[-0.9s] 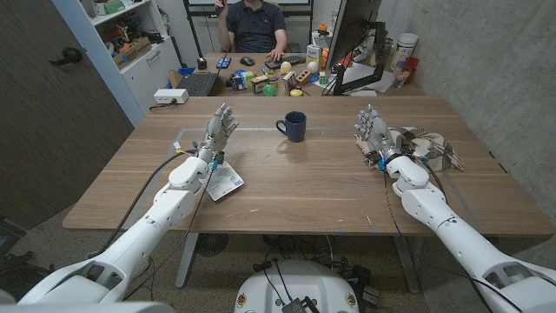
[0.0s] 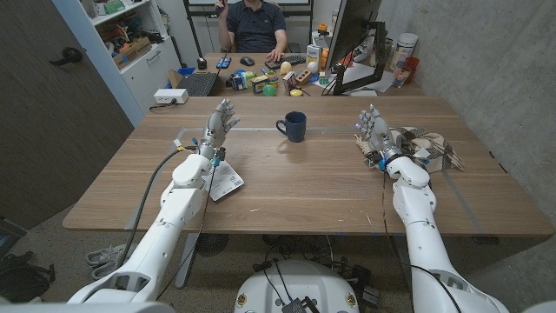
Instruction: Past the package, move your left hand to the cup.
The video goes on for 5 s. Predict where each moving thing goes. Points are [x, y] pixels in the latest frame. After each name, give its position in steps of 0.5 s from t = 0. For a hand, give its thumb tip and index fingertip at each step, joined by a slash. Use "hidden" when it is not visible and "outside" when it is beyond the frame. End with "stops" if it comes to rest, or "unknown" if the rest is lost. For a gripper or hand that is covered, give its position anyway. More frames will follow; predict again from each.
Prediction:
left robot hand: [240, 120]/[229, 101] [224, 106]/[218, 85] [225, 75]/[212, 58] [244, 57]/[228, 40] [270, 54]/[256, 29] [291, 65]/[281, 39] [301, 82]/[297, 57] [302, 99]/[303, 77] [302, 114]/[305, 93] [304, 122]/[308, 103] [302, 126]/[308, 107]
right robot hand: [357, 125]/[371, 106] [356, 127]/[371, 107] [355, 127]/[371, 107] [356, 126]/[372, 107] [358, 126]/[375, 107] [361, 125]/[379, 107] [363, 124]/[382, 105] [363, 123]/[382, 104] stops

